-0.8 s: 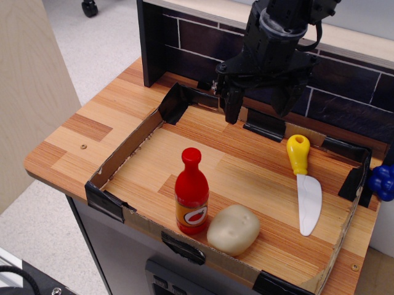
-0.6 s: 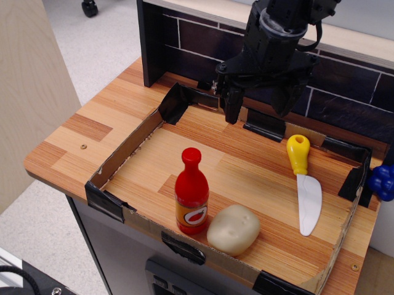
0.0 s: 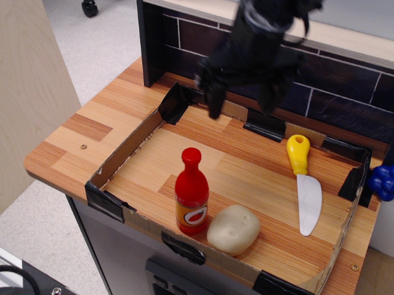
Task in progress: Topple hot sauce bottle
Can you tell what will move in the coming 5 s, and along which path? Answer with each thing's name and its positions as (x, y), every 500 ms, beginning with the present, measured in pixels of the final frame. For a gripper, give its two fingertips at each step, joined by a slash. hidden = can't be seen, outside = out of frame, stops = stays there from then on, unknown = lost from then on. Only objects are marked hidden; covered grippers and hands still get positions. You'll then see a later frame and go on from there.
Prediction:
red hot sauce bottle: (191, 194) (191, 194) (191, 194) (191, 194) (191, 194) (191, 192) (188, 184) (190, 185) (204, 175) (206, 169) (207, 166)
beige toy potato: (233, 230) (233, 230) (233, 230) (233, 230) (233, 230) (233, 230) (233, 230) (236, 230) (246, 231) stops
black robot gripper: (214, 117)/(267, 112) (172, 113)/(231, 110) (155, 129)/(218, 126) (149, 154)/(215, 155) (158, 172)/(212, 175) (176, 169)/(205, 169) (169, 153)/(196, 153) (172, 148)/(196, 148) (182, 142)/(203, 143) (181, 140)/(202, 140) (180, 139)/(202, 138)

